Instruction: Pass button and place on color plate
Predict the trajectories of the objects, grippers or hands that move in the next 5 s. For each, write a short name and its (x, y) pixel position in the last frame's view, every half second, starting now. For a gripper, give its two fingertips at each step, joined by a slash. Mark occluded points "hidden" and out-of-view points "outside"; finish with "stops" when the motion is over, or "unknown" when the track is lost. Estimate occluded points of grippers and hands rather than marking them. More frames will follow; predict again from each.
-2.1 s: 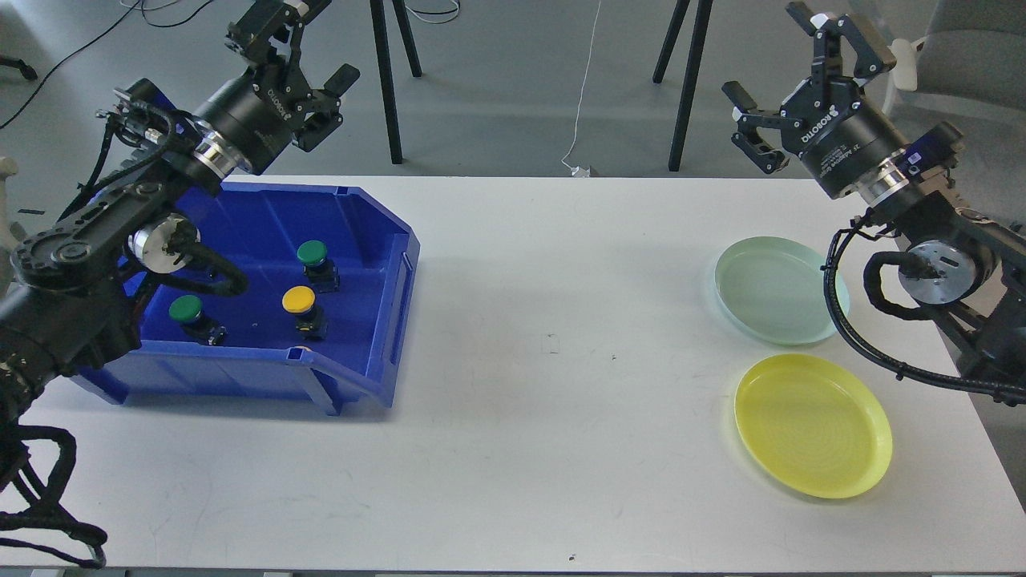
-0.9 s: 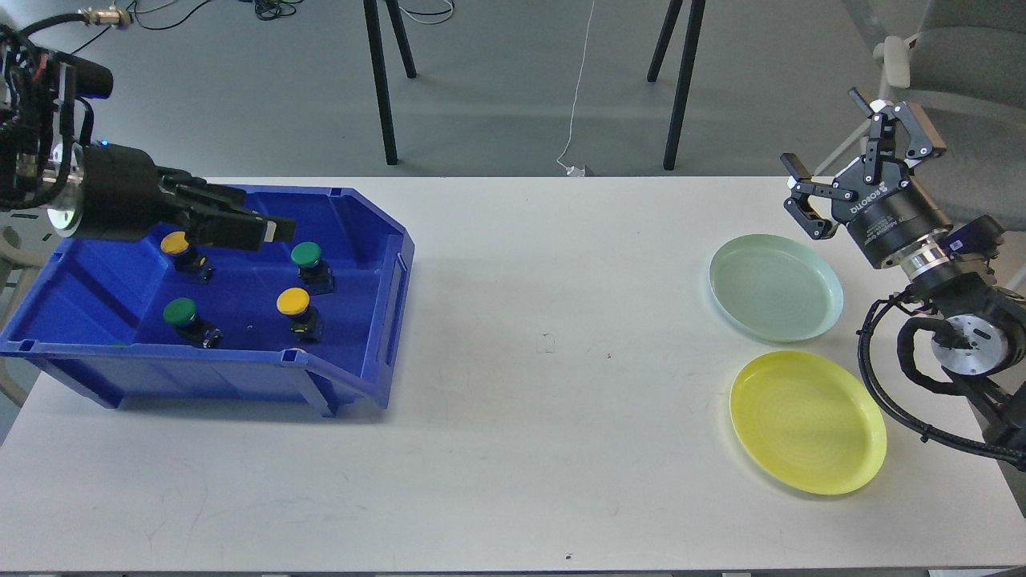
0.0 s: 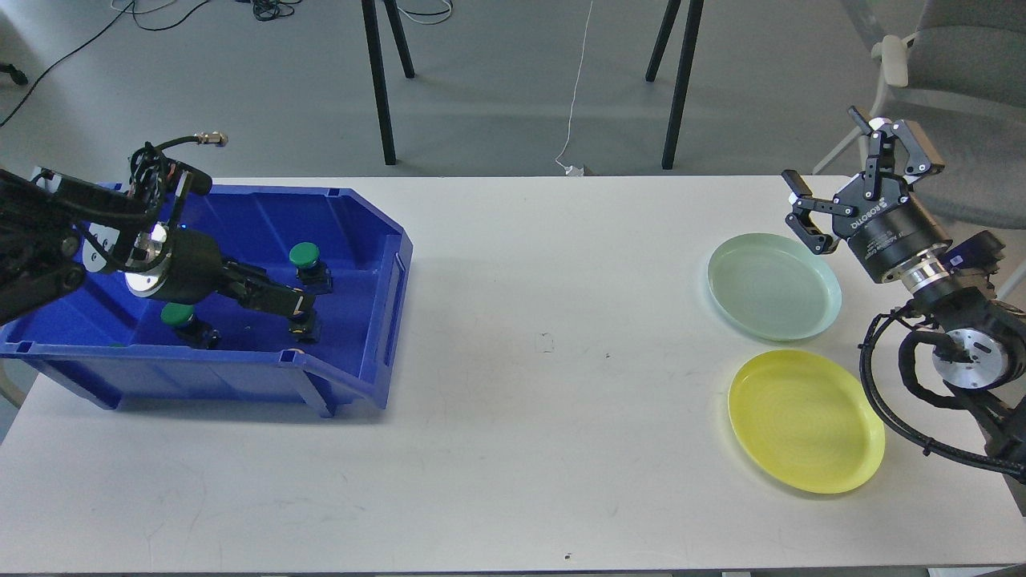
yellow-capped push button: (298, 314) (301, 314) (301, 314) (301, 314) (325, 278) (456, 90) (548, 196) (548, 197) (546, 201) (541, 212) (540, 210)
robot's left gripper: (304, 302)/(256, 282) (310, 311)/(262, 292) (319, 316)/(272, 297) (317, 312)/(288, 300) (286, 281)/(286, 281) (434, 72)/(434, 72) (534, 183)/(534, 185) stops
robot's right gripper: (852, 110)/(790, 168) (854, 116)/(792, 173) (859, 125)/(797, 182) (864, 132)/(803, 188) (864, 136)/(802, 191) (830, 107)/(763, 169) (594, 152)/(566, 220) (565, 151)/(538, 213) (555, 172)/(555, 172) (556, 174)/(556, 174) (581, 194)/(577, 201)

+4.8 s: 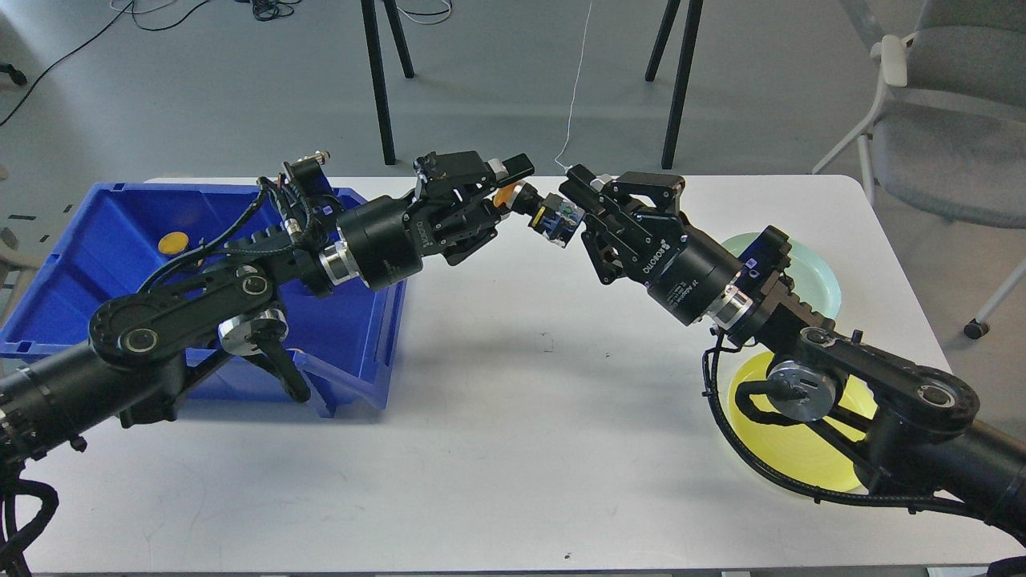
yellow-capped push button: (540, 212) (541, 206) (542, 200) (569, 209) (707, 271) (845, 332) (898, 385) (796, 405) (768, 410) stops
green-capped push button: hidden hidden hidden hidden hidden hidden (191, 324) (191, 324) (193, 324) (195, 323) (210, 288)
robot's left gripper: (529, 188)/(529, 190) (527, 187)/(527, 190) (526, 186)/(526, 189) (513, 195)/(513, 198) (474, 134)/(483, 187) (262, 220)/(213, 214) (184, 280)/(125, 263) (181, 299)/(122, 284) (212, 317)/(157, 303) (219, 319)/(180, 308) (203, 294)/(200, 294)
robot's right gripper: (579, 186)/(579, 186) (585, 177)/(551, 232) (571, 180)/(551, 210) (571, 180)/(552, 210) (679, 207)/(661, 235) (937, 320)/(940, 344) (934, 376)/(942, 398) (926, 370)/(934, 398) (925, 268)/(905, 330) (859, 147)/(797, 219) (854, 144)/(792, 216)

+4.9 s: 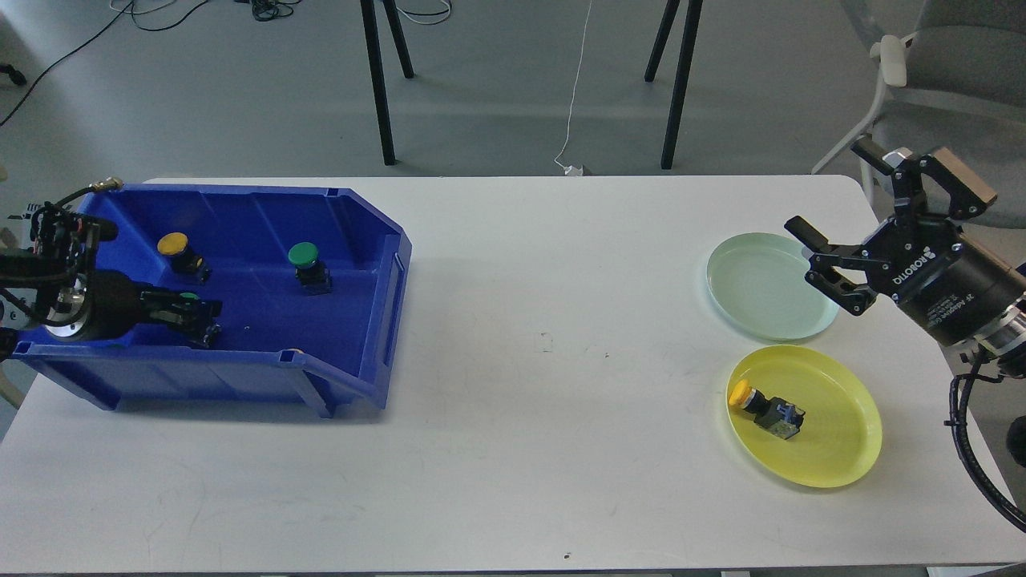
green-capped push button: (197, 321) (270, 141) (352, 98) (438, 146) (484, 160) (505, 167) (504, 169) (519, 167) (610, 149) (870, 201) (814, 254)
robot's left gripper: (202, 303)/(200, 303) (222, 117)/(221, 118) (393, 97)/(393, 100) (440, 136)/(440, 139) (477, 143)/(477, 147) (500, 152)/(500, 156) (499, 152)/(499, 156) (489, 153)/(490, 156) (478, 130)/(481, 176) stops
robot's right gripper: (855, 144)/(792, 217) (831, 129)/(766, 200) (654, 127)/(618, 197) (560, 126)/(537, 193) (547, 130)/(525, 197) (527, 133)/(505, 199) (508, 144)/(498, 178) (502, 145)/(494, 174) (601, 124)/(588, 152) (890, 190)/(888, 212) (833, 239)/(843, 255)

